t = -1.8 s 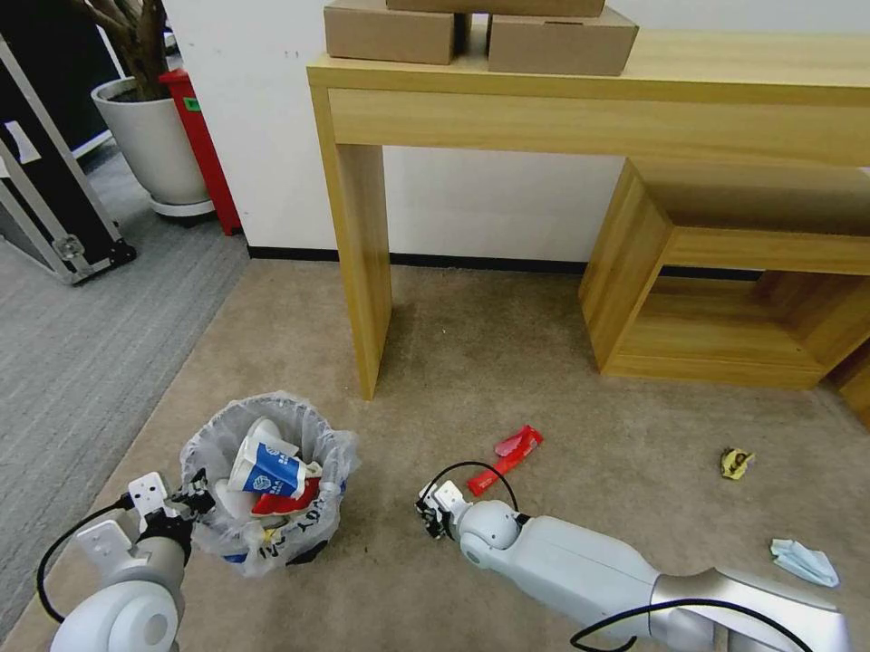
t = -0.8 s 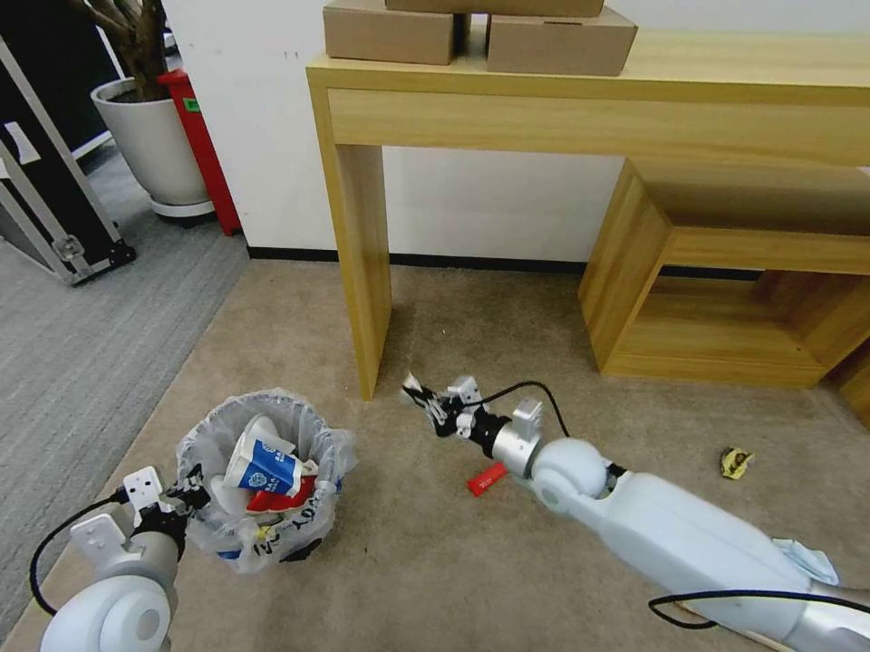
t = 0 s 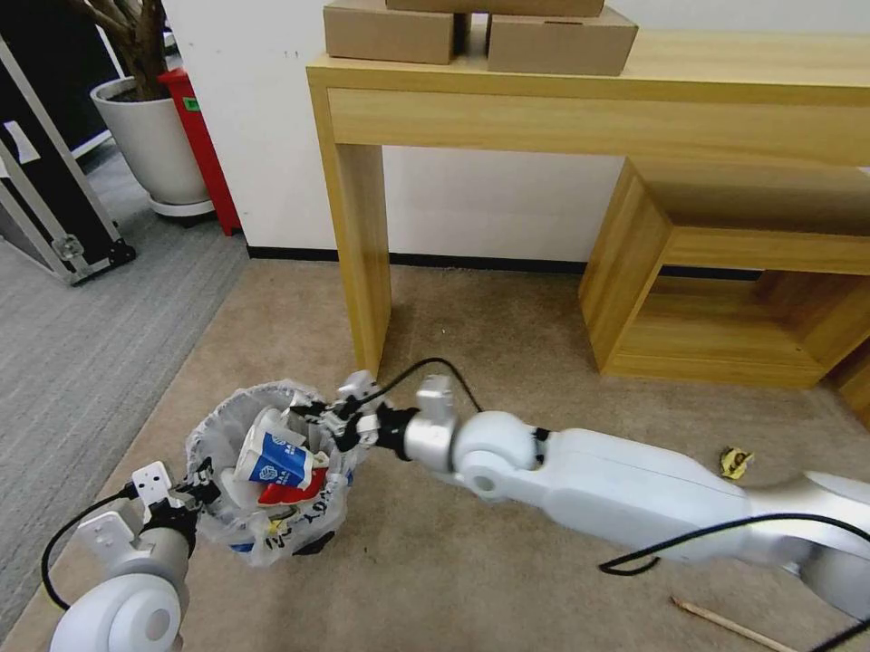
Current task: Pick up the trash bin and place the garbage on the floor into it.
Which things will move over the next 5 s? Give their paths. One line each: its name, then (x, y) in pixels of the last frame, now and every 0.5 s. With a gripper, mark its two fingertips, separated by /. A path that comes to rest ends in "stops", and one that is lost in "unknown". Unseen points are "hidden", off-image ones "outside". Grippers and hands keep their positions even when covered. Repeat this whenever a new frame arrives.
crumpled white paper: (298, 407) (264, 424) (295, 441) (308, 449) stops
robot's left gripper: (209, 461)/(210, 461) (206, 459)/(207, 458) (204, 460)/(205, 460) (202, 463)/(203, 462) (199, 464)/(200, 464) (190, 466)/(191, 466) stops
robot's right gripper: (285, 412)/(285, 412) (251, 432)/(250, 432) (260, 421)/(245, 435) (285, 392)/(244, 430) (315, 340)/(265, 373) (462, 231)/(411, 236) (614, 230)/(561, 222) (661, 320)/(601, 314) (666, 350)/(606, 345) (660, 360)/(599, 356) (656, 358)/(596, 355)

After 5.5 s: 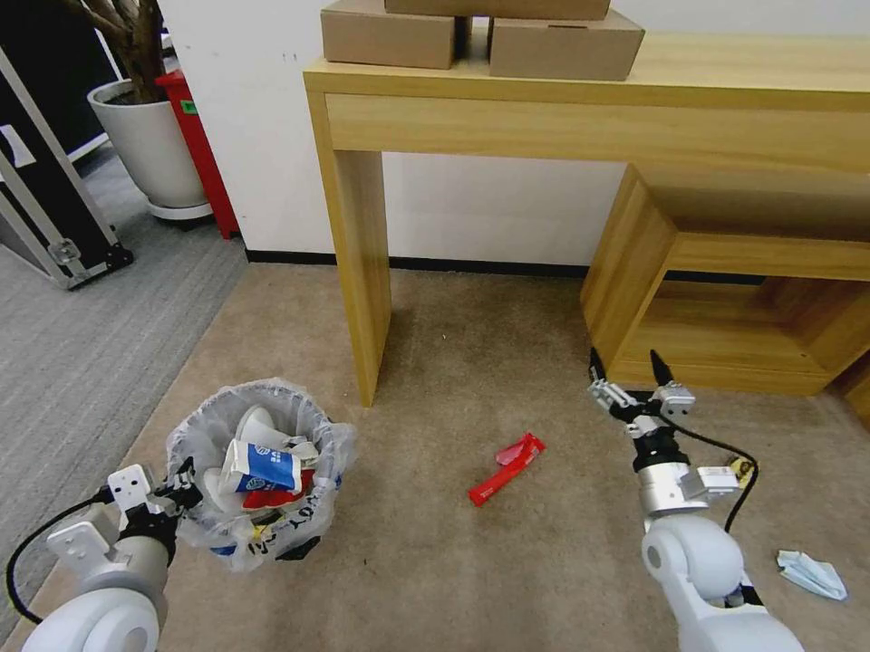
trash bin with plastic liner: (260, 475) (254, 479) (252, 478) (252, 477) (252, 476) (252, 475) (252, 475) (248, 476) (241, 477) stops
crumpled white paper: (302, 451) (293, 458) (291, 457) (291, 455) (291, 453) (291, 452) (291, 452) (287, 453) (282, 454) stops
red plastic wrapper: (508, 467) (508, 467) (504, 467) (499, 466) (494, 465) (453, 462) (388, 468) (361, 470) (360, 471) (359, 471) (357, 487)
robot's left gripper: (190, 462)/(191, 461) (183, 460)/(185, 460) (184, 459)/(185, 459) (182, 459)/(182, 458) (181, 459)/(182, 459) (181, 458)/(182, 458) (180, 459)/(181, 458) (171, 460)/(171, 460) (165, 465)/(166, 465) stops
robot's right gripper: (654, 354)/(595, 351) (673, 351)/(612, 346) (673, 352)/(612, 348) (667, 351)/(606, 348) (663, 351)/(603, 348) (661, 353)/(601, 350) (660, 354)/(600, 351) (649, 353)/(590, 351) (644, 352)/(586, 350) (632, 356)/(575, 356) (621, 355)/(565, 356)

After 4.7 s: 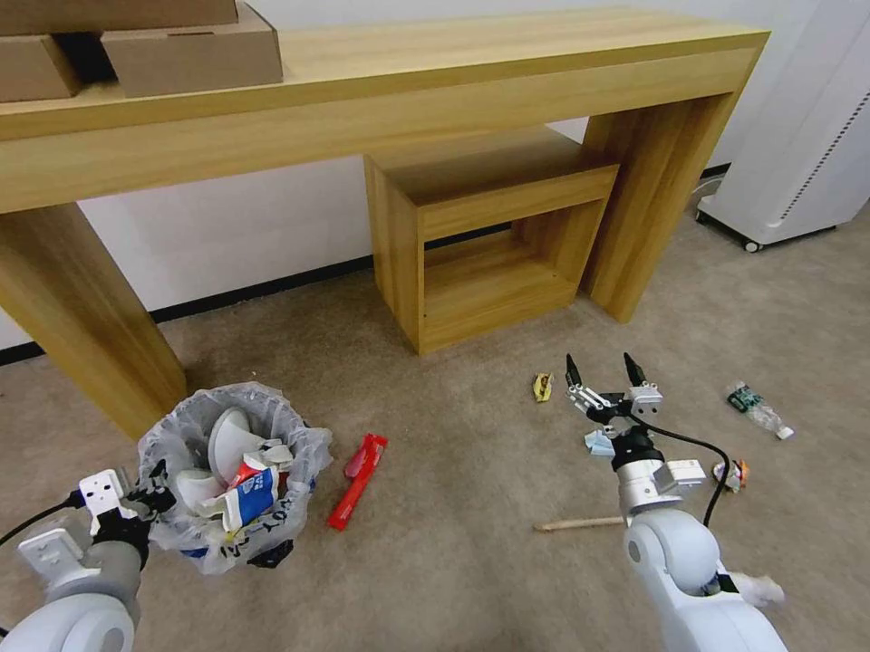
red plastic wrapper: (357, 478) (357, 492) (356, 499) stops
robot's left gripper: (162, 464)/(163, 464) (164, 464)/(164, 464) (161, 466)/(162, 466) (166, 466)/(167, 465) (162, 470)/(162, 470) (163, 476)/(164, 476) (161, 480)/(162, 480) (164, 480)/(165, 479) (167, 479)/(168, 478) (173, 477)/(174, 477) (178, 473)/(178, 473)
robot's right gripper: (627, 356)/(570, 357) (609, 359)/(555, 357) (584, 359)/(533, 356) (546, 383)/(500, 371) (447, 449)/(405, 430) (399, 480)/(356, 466) (418, 491)/(375, 483) (386, 498)/(342, 493) (391, 495)/(348, 492) (384, 489)/(355, 488) (375, 488)/(360, 488)

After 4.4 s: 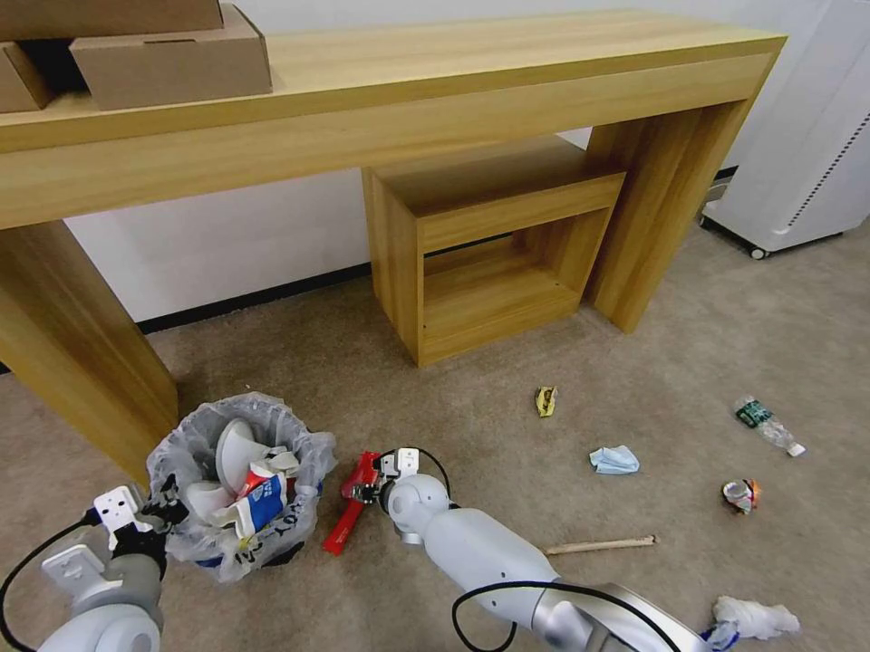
trash bin with plastic liner: (241, 486) (243, 485) (245, 483) (247, 482) (249, 480) (251, 479) (255, 480) (260, 481) (259, 482) stops
crumpled white paper: (283, 461) (285, 460) (287, 459) (288, 457) (289, 456) (292, 455) (296, 455) (300, 456) (299, 458) (295, 459) (296, 464)
red plastic wrapper: (353, 499) (353, 499) (352, 499) (352, 499) (348, 499) (344, 499) (345, 500) (345, 501) (347, 495) (362, 448) (365, 400)
robot's left gripper: (172, 479)/(173, 478) (177, 474)/(177, 473) (178, 473)/(179, 472) (179, 474)/(180, 474) (180, 471)/(181, 471) (182, 471)/(183, 470) (186, 470)/(187, 470) (193, 472)/(194, 472) (190, 475)/(191, 475) stops
robot's right gripper: (386, 489)/(354, 488) (377, 488)/(358, 488) (369, 489)/(368, 489) (360, 484)/(360, 484) (368, 484)/(354, 484) (381, 490)/(343, 493) (377, 488)/(347, 491) (370, 488)/(364, 489) (339, 472)/(339, 472) (376, 437)/(376, 437) (390, 372)/(390, 372)

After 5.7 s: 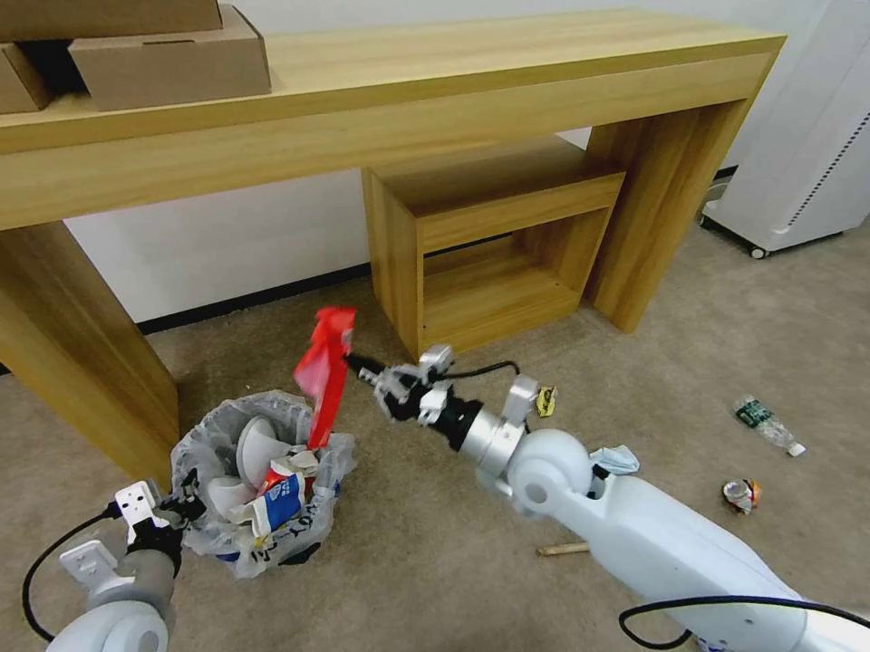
trash bin with plastic liner: (261, 484) (263, 482) (258, 481) (255, 480) (254, 482) (255, 482) (262, 480) (271, 479) (280, 482) stops
red plastic wrapper: (325, 372) (286, 412) (261, 439) (269, 443) (280, 432) (280, 432) (286, 430) (295, 431) (304, 437) stops
robot's left gripper: (195, 475)/(196, 474) (195, 470)/(196, 470) (193, 470)/(194, 470) (192, 470)/(192, 469) (190, 470)/(191, 470) (188, 470)/(189, 470) (193, 467)/(194, 467) (201, 458)/(202, 458) (211, 459)/(212, 459) stops
robot's right gripper: (360, 336)/(360, 336) (295, 398)/(295, 398) (267, 419)/(267, 419) (282, 424)/(271, 435) (306, 403)/(270, 438) (335, 354)/(290, 387) (522, 245)/(476, 250) (667, 273)/(610, 269) (668, 340)/(605, 333) (675, 350)/(611, 344) (682, 350)/(617, 343)

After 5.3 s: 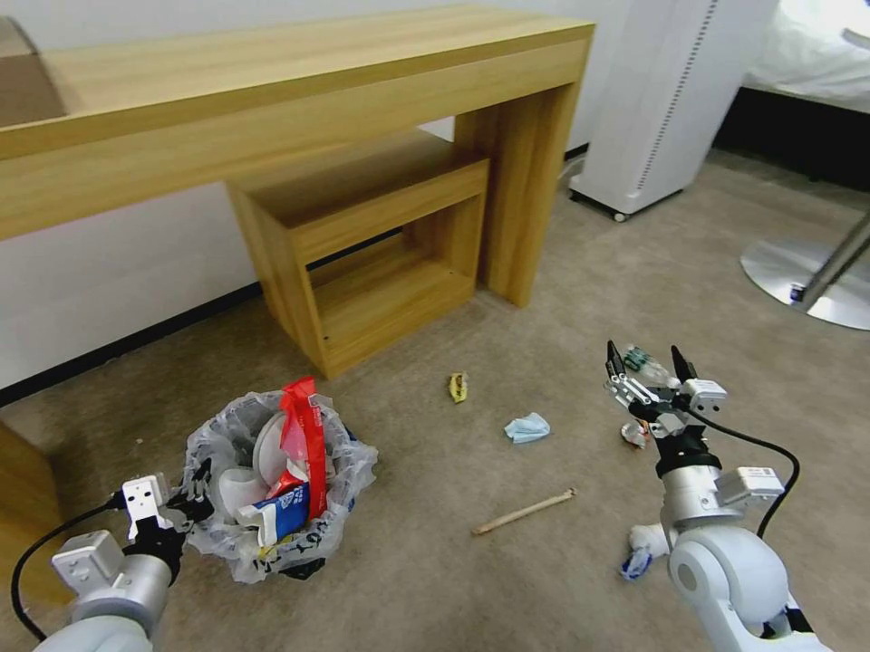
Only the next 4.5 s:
robot's right gripper: (676, 350)/(613, 344) (669, 349)/(607, 343) (670, 349)/(607, 344) (674, 347)/(611, 343) (672, 354)/(609, 350) (668, 355)/(606, 351) (664, 355)/(602, 351) (660, 359)/(600, 353) (595, 447)/(556, 416) (540, 509)/(504, 476)

